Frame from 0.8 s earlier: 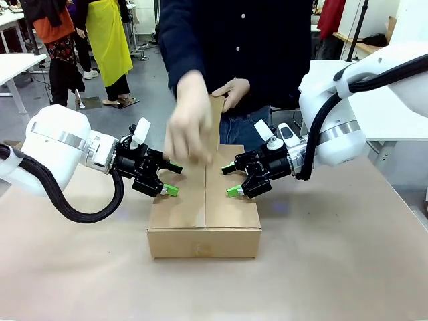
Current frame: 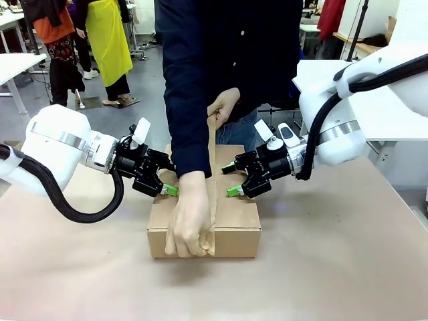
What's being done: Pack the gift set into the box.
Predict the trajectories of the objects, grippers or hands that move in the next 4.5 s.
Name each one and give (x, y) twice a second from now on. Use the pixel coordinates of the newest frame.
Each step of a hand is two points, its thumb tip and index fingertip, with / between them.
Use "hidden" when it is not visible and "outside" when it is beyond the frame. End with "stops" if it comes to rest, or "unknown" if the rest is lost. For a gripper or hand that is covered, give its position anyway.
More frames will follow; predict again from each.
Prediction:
brown tape strip: (206, 187) (205, 187) (205, 188) (205, 190) (205, 191) (205, 192) (205, 195) stops
brown tape roll: (207, 122) (206, 121) (206, 121) (207, 121) (207, 121) hidden hidden hidden (236, 136) hidden
hand on the left: (209, 248)/(203, 255) (232, 238)/(212, 247) (231, 209)/(213, 227) (230, 181)/(213, 208) (229, 155)/(214, 189) (230, 141)/(213, 173) (227, 133)/(213, 162) (222, 127)/(212, 150) (209, 145)/(203, 159) (190, 145)/(184, 159)
hand on the right: (205, 114)/(215, 130) (203, 115)/(215, 130) (204, 116)/(214, 132) (205, 117)/(214, 133) (206, 117)/(214, 132) (208, 111)/(212, 122) (209, 120)/(213, 134) (215, 125)/(220, 138) (232, 131)/(241, 140) (246, 149)/(252, 159)

